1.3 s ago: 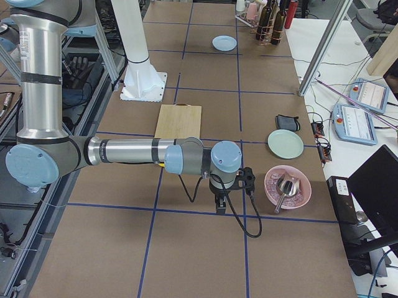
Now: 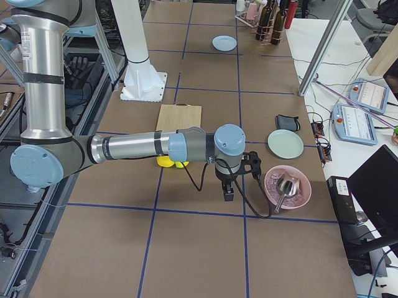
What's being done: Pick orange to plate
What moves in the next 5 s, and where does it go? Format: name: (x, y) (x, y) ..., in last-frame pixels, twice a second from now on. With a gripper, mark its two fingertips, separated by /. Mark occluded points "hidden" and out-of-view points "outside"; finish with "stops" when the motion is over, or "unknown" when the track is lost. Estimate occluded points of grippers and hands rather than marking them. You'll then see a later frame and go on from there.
robot's left gripper: outside (241, 3)/(236, 7) (238, 9)/(235, 14) (233, 19)/(232, 25) (229, 27)/(229, 33) (228, 30)/(228, 36) (227, 31)/(227, 37) (226, 33)/(225, 39) (226, 36)/(226, 38) (226, 37)/(226, 37) (229, 32)/(229, 33)
robot's right gripper: (224, 175)/(227, 196) (229, 170)/(232, 192) (231, 169)/(233, 191) (231, 168)/(234, 190) (231, 165)/(233, 187) (232, 162)/(233, 184) (232, 161)/(233, 183) (232, 161)/(233, 183) (232, 161)/(234, 183) (232, 160)/(234, 182) (233, 156)/(234, 178)

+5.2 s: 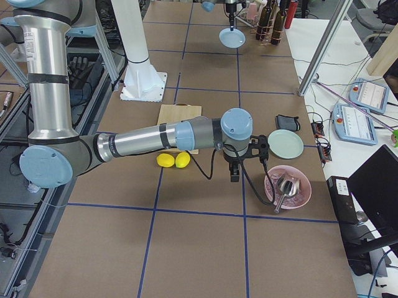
light blue plate: (232, 38) (230, 53) (228, 69) (226, 82) (224, 86) stops
robot's left gripper: (233, 30)/(233, 30) (238, 36)/(238, 36) (225, 63)/(225, 63) (221, 74)/(222, 75) (221, 69)/(223, 73) (230, 54)/(232, 59) (234, 46)/(236, 52) stops
robot's right gripper: (233, 155)/(234, 177) (231, 148)/(231, 169) (234, 136)/(232, 156) (234, 129)/(232, 147) (232, 129)/(231, 147) (233, 134)/(233, 151) (231, 138)/(232, 153) (227, 138)/(229, 152) (226, 141)/(228, 154) (228, 141)/(230, 155) (229, 142)/(231, 155)

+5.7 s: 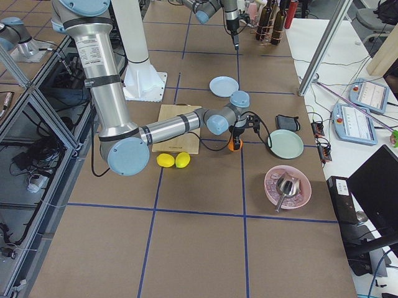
orange fruit: (235, 144) (238, 112) (235, 99) (231, 88) (229, 81) stops
robot's left gripper: (235, 44)/(237, 49) (239, 37)/(240, 43) (243, 26)/(241, 33) (243, 23)/(241, 30) (243, 23)/(241, 29) (241, 21)/(238, 28) (243, 6)/(240, 12) outside outside outside outside
robot's right gripper: (234, 138)/(235, 149) (240, 107)/(239, 118) (235, 82)/(233, 92) (231, 77)/(229, 86) (229, 77)/(226, 86) (231, 80)/(228, 90) (236, 100)/(237, 113) (242, 141)/(247, 158) (232, 185)/(236, 207) (225, 195)/(227, 218) (221, 198)/(222, 222)

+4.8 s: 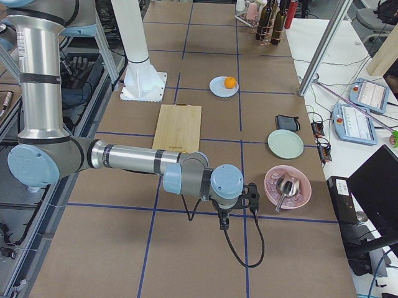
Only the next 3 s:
robot's right gripper: (222, 197)/(223, 221) (223, 196)/(222, 220) (225, 189)/(224, 211) stops

